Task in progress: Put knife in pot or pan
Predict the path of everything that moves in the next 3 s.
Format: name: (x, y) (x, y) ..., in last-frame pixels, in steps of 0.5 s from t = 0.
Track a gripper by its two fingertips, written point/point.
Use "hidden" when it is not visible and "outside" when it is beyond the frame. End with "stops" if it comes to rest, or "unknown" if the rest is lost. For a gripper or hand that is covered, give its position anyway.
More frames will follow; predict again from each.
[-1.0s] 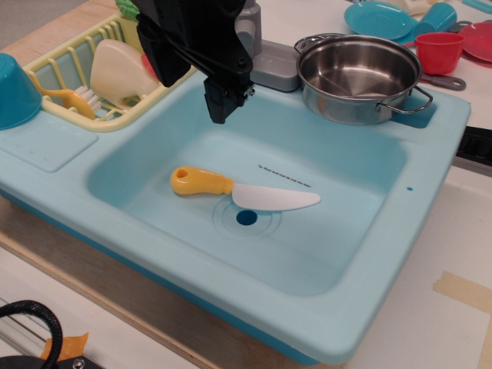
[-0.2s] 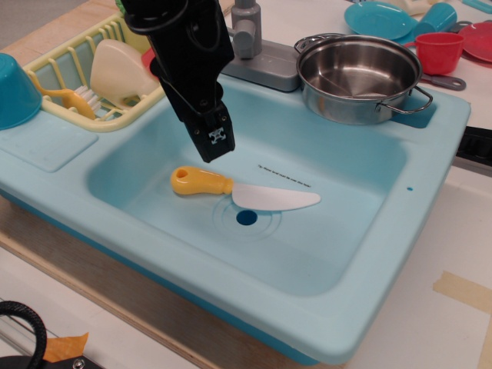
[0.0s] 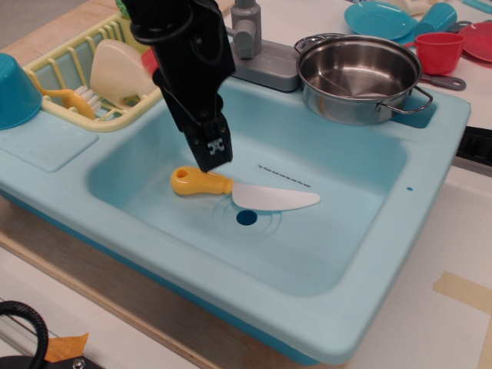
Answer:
toy knife with yellow handle: (244, 191) (244, 191) (244, 191) (213, 180) (189, 182) (195, 106) (224, 31)
black robot gripper: (214, 168)/(189, 128) (226, 190)/(202, 149) (232, 202)/(210, 162) (227, 201)/(216, 176) (207, 203)/(194, 178) (216, 131)/(202, 105) (246, 60)/(231, 35)

